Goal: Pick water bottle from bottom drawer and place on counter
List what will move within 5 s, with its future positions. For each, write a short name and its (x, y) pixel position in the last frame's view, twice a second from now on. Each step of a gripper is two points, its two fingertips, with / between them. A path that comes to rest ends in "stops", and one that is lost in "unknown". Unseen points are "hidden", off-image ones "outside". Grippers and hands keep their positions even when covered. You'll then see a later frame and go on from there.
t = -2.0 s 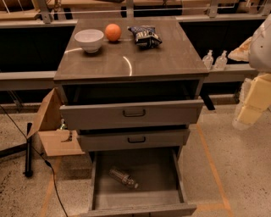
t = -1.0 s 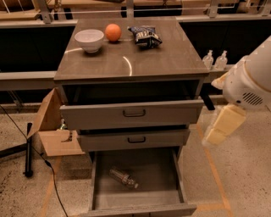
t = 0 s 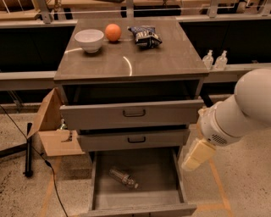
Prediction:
robot gripper: (186, 169)/(199, 112) (177, 176)/(197, 126) (166, 184)/(191, 141) (155, 194)/(179, 154) (146, 203)/(167, 167) (145, 203)/(166, 168) (144, 203)/(165, 169) (143, 198)/(165, 169) (136, 200)/(157, 172) (130, 202)/(150, 174) (127, 201)/(147, 175)

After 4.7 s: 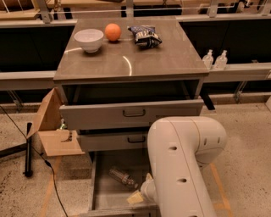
clear plastic water bottle: (123, 177) (123, 177) (123, 177) (123, 177) (123, 177) (123, 177) (122, 177) (123, 175) (126, 173) (129, 174) (131, 174)
robot gripper: (128, 201)/(148, 174) (127, 201)/(146, 175) (126, 199)/(144, 175) (124, 197)/(142, 173) (121, 195)/(139, 170) (120, 193)/(136, 171) (121, 190)/(132, 174) (124, 187)/(131, 176) (127, 184)/(135, 173) (132, 186)/(140, 174) (135, 186)/(142, 173)

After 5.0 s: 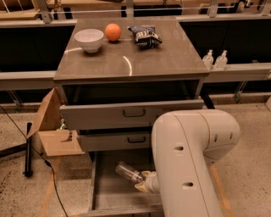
clear plastic water bottle: (131, 174) (132, 172) (133, 170) (133, 167) (129, 159) (129, 155) (129, 148) (132, 140) (136, 131) (138, 121) (140, 115)
robot gripper: (135, 186)/(142, 173) (137, 185)/(143, 170) (139, 183)/(145, 168) (140, 180)/(146, 163) (137, 172)/(142, 154) (137, 169)/(142, 150) (137, 163)/(143, 143) (139, 154)/(145, 135) (143, 146)/(149, 127) (145, 136)/(151, 117) (147, 130)/(153, 111)

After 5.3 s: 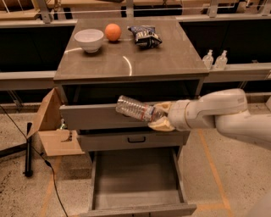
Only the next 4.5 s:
clear plastic water bottle: (141, 111) (143, 94) (141, 83) (137, 71) (128, 61) (120, 59) (116, 59) (117, 59) (118, 57) (118, 56)
robot gripper: (149, 125)/(154, 106) (152, 109)/(157, 89) (152, 96)/(156, 75) (148, 84)/(151, 63) (142, 74)/(143, 53) (135, 70)/(135, 50) (129, 70)/(129, 50) (128, 72)/(128, 47) (134, 75)/(132, 49) (138, 76)/(135, 54)

